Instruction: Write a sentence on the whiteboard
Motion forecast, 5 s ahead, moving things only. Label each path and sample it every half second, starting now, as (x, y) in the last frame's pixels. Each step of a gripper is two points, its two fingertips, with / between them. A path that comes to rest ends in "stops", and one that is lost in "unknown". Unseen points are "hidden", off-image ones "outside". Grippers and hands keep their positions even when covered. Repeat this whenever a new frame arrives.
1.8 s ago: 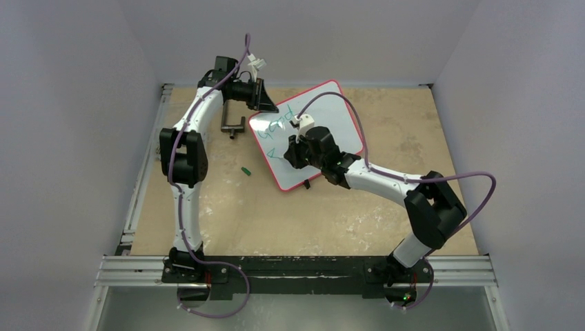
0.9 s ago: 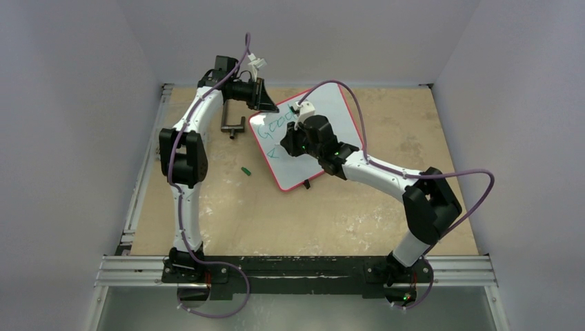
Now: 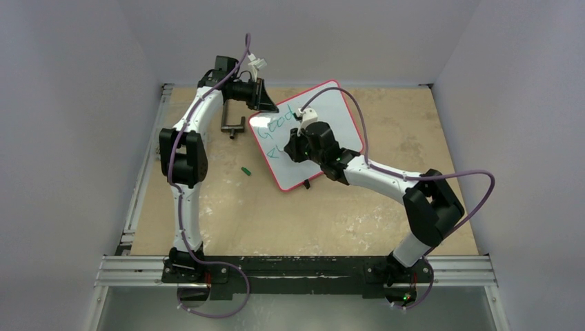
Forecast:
green-ink marker: (286, 150) (287, 152) (283, 145) (285, 143) (290, 148) (292, 146) (291, 139) (291, 141) (297, 138) (293, 136) (293, 142)
robot's right gripper: (287, 147)/(289, 147) (288, 149)/(290, 149) (285, 143)/(287, 142) (286, 140)/(288, 140) (292, 148)/(294, 147) (295, 146)/(297, 145) (292, 138)/(294, 138) (292, 139)/(294, 139) (298, 136)/(300, 136) (294, 134)/(296, 133) (292, 138)/(294, 137)

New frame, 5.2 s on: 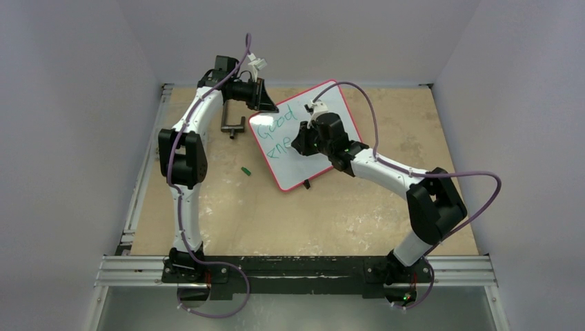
green-ink marker: (293, 144) (297, 146) (299, 134) (307, 124) (307, 126) (301, 132) (299, 134) (300, 137) (302, 142) (301, 138) (300, 131)
robot's right gripper: (294, 143)/(296, 143) (300, 145)/(302, 145) (300, 132)/(302, 131) (309, 122)/(311, 122) (307, 124)/(309, 124) (301, 131)/(303, 131) (299, 132)/(301, 132) (302, 137)/(304, 136) (304, 143)/(306, 143) (301, 135)/(303, 135) (301, 129)/(303, 129)

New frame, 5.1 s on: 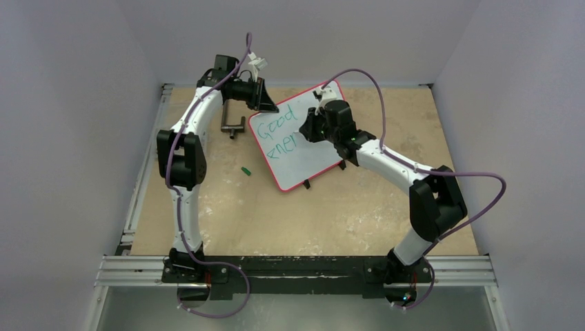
green-ink marker: (301, 130) (303, 127) (305, 127) (305, 130) (304, 131) (303, 136) (304, 137) (304, 131) (304, 131) (307, 138) (307, 141)
robot's right gripper: (301, 129)/(303, 128) (303, 126)/(305, 125) (306, 125)/(308, 125) (305, 129)/(307, 129) (304, 130)/(306, 130) (304, 135)/(306, 134) (306, 136)/(308, 135) (305, 130)/(307, 129) (305, 130)/(307, 129) (309, 138)/(311, 138) (309, 142)/(311, 142)

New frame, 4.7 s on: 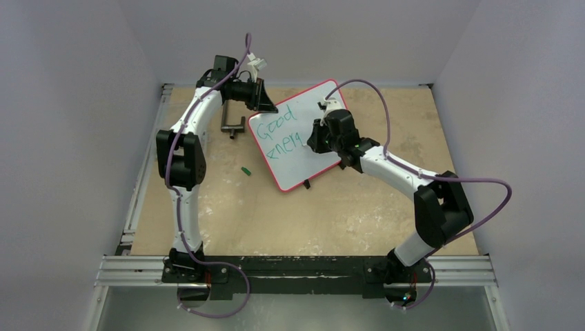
green-ink marker: (309, 143) (306, 139) (304, 134) (306, 129) (308, 126) (309, 129) (311, 131) (312, 130) (314, 137) (315, 143) (312, 138)
robot's right gripper: (310, 141)/(312, 141) (307, 141)/(309, 141) (305, 134)/(307, 134) (309, 126)/(311, 125) (309, 124)/(311, 124) (309, 129)/(311, 129) (312, 133)/(314, 133) (312, 123)/(314, 123) (312, 124)/(314, 124) (316, 141)/(318, 141) (312, 138)/(314, 138)

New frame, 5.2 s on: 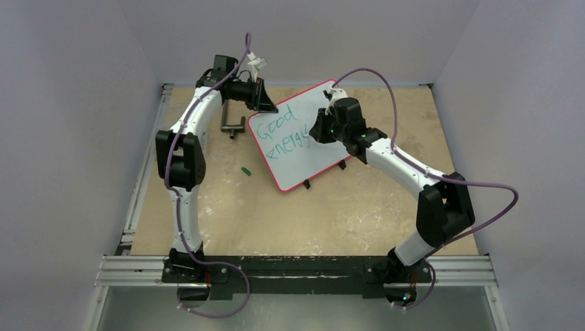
green-ink marker: (311, 133) (326, 114) (327, 111) (326, 109) (325, 117) (326, 135) (321, 140) (318, 122) (321, 123) (326, 122) (327, 119)
robot's right gripper: (312, 132)/(314, 131) (324, 113)/(327, 113) (329, 105)/(331, 105) (326, 106)/(328, 106) (324, 113)/(326, 113) (326, 134)/(328, 134) (321, 139)/(323, 139) (318, 120)/(321, 120) (320, 123)/(322, 123) (327, 120)/(330, 121) (329, 117)/(331, 117)

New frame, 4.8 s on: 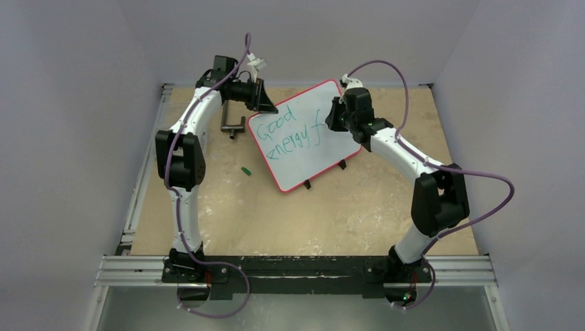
green-ink marker: (327, 122) (327, 114) (329, 115) (332, 125) (333, 124) (334, 116) (334, 111) (334, 117) (335, 121) (335, 114) (334, 111)
robot's right gripper: (328, 120)/(330, 120) (329, 107)/(331, 107) (328, 111)/(330, 111) (332, 126)/(334, 126) (334, 124)/(336, 125) (334, 119)/(336, 119) (335, 108)/(337, 108) (333, 112)/(335, 112) (335, 120)/(337, 120) (335, 113)/(337, 113) (334, 109)/(336, 110)

